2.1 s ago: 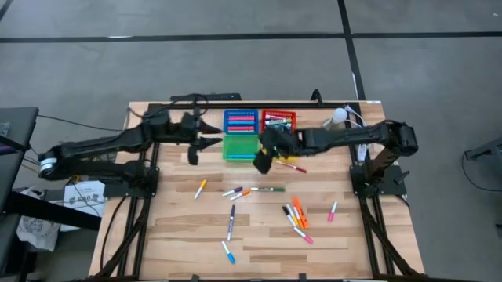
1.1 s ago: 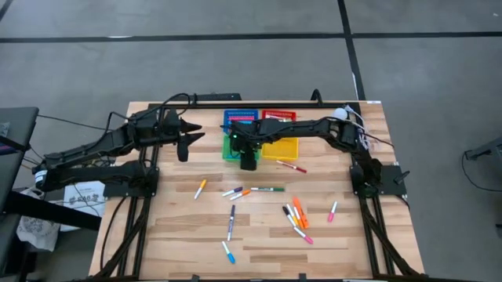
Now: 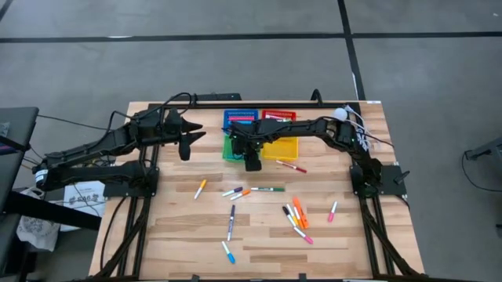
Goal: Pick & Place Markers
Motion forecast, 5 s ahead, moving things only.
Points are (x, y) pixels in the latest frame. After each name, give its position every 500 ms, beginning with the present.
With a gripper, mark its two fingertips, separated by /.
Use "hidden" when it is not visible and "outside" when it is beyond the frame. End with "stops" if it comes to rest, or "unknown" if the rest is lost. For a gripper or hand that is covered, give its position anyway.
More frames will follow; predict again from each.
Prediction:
blue highlighter: (240, 157) (241, 156) (242, 155) (242, 154) (242, 154) (242, 154) (242, 154) (243, 154) (243, 154) (241, 149) (236, 133)
robot's right gripper: (246, 159)/(245, 153) (250, 159)/(249, 154) (247, 155)/(247, 154) (244, 151)/(244, 151) (244, 155)/(244, 151) (247, 161)/(247, 154) (248, 159)/(248, 157) (246, 157)/(246, 154) (248, 157)/(249, 155) (246, 155)/(247, 153) (239, 141)/(240, 138)

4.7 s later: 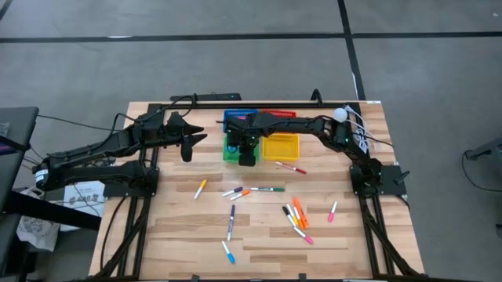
blue highlighter: (240, 146) (233, 124) (239, 124) stops
robot's left gripper: (205, 130)/(207, 135) (205, 130)/(207, 135) (205, 130)/(207, 135) (204, 132)/(206, 138) (201, 157)/(202, 161) (210, 176)/(211, 179) (221, 185)/(221, 188) (230, 207)/(229, 211) (241, 215)/(239, 221) (243, 207)/(244, 215) (240, 203)/(242, 210)
robot's right gripper: (243, 152)/(244, 150) (238, 129)/(239, 126) (244, 121)/(245, 117) (247, 125)/(249, 120) (254, 140)/(255, 136) (263, 176)/(263, 171) (273, 201)/(272, 195) (270, 207)/(272, 200) (273, 210)/(277, 204) (280, 203)/(283, 196) (281, 183)/(282, 176)

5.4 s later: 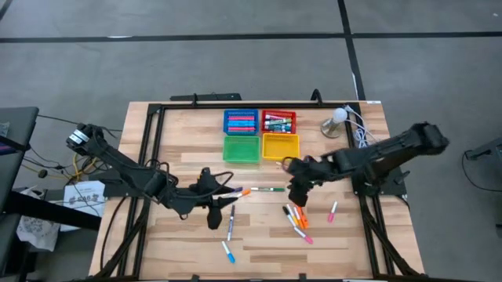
robot's left gripper: (236, 191)/(238, 198) (234, 183)/(236, 190) (236, 197)/(237, 204) (221, 208)/(220, 216) (212, 208)/(211, 215) (214, 203)/(214, 209) (214, 203)/(214, 209) (214, 203)/(214, 209) (214, 203)/(214, 209) (214, 203)/(214, 209) (214, 197)/(214, 204)
robot's right gripper: (288, 188)/(290, 183) (282, 206)/(282, 203) (268, 218)/(268, 215) (262, 219)/(265, 215) (288, 213)/(293, 210) (296, 210)/(301, 207) (293, 205)/(300, 201) (294, 205)/(299, 202) (296, 203)/(299, 201) (290, 201)/(293, 199) (263, 179)/(265, 177)

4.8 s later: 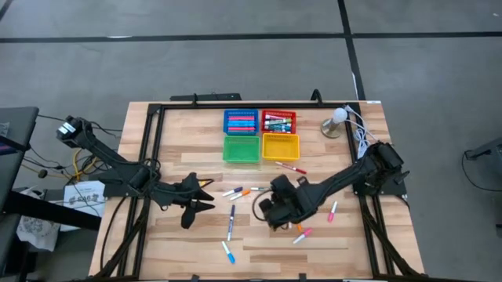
orange highlighter: hidden hidden hidden (243, 104) (225, 117) (218, 126) (217, 130) (216, 133) (216, 133) (216, 128) (219, 118)
robot's left gripper: (215, 200)/(215, 207) (214, 190)/(214, 197) (215, 158)/(216, 164) (215, 136)/(218, 141) (221, 128)/(224, 134) (222, 129)/(224, 135) (224, 131)/(225, 137) (225, 130)/(226, 136) (225, 132)/(226, 135) (224, 126)/(225, 130) (227, 118)/(228, 121)
robot's right gripper: (276, 190)/(278, 189) (244, 156)/(246, 154) (237, 118)/(239, 116) (235, 102)/(236, 99) (214, 110)/(214, 108) (207, 124)/(207, 121) (207, 129)/(207, 126) (205, 131)/(205, 128) (205, 134)/(205, 128) (219, 131)/(219, 119) (253, 112)/(257, 101)

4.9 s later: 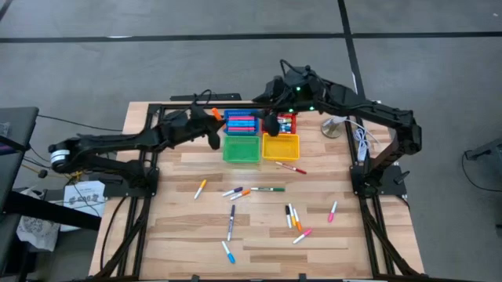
orange highlighter: (219, 118) hidden hidden hidden hidden hidden (231, 125) stops
robot's left gripper: (225, 117)/(227, 120) (235, 119)/(237, 121) (232, 112)/(234, 115) (231, 111)/(236, 117) (238, 105)/(242, 110) (243, 110)/(246, 116) (207, 124)/(212, 129) (213, 140)/(217, 144) (217, 132)/(222, 136) (223, 130)/(228, 134) (225, 129)/(229, 133)
robot's right gripper: (248, 114)/(251, 103) (258, 116)/(261, 107) (256, 119)/(259, 111) (256, 119)/(259, 110) (256, 119)/(258, 110) (256, 122)/(259, 113) (257, 126)/(260, 118) stops

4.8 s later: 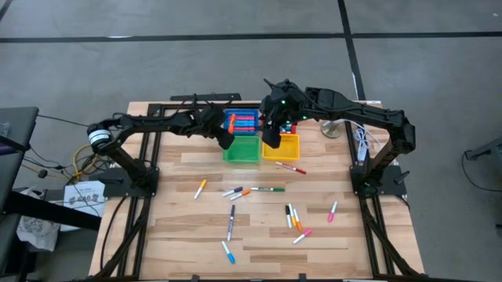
orange highlighter: (231, 124) (231, 123) (231, 123) (233, 123) (234, 124) (241, 122) (247, 120) (254, 118) stops
blue plastic basket: (241, 122) (241, 122) (241, 122) (242, 122) (243, 121) (246, 120) (248, 119) stops
robot's left gripper: (223, 131)/(228, 135) (221, 128)/(226, 132) (222, 127)/(227, 131) (221, 128)/(225, 132) (226, 131)/(230, 135) (237, 121)/(241, 125) (237, 124)/(241, 128) (215, 127)/(219, 132) (207, 164)/(207, 169) (206, 189)/(205, 194) (206, 196)/(205, 202)
robot's right gripper: (256, 129)/(259, 121) (257, 128)/(259, 120) (256, 128)/(259, 119) (256, 128)/(258, 119) (256, 128)/(258, 119) (256, 128)/(258, 119) (256, 128)/(258, 120) (257, 133)/(259, 125) (257, 153)/(260, 144) (262, 192)/(267, 185) (269, 206)/(275, 201)

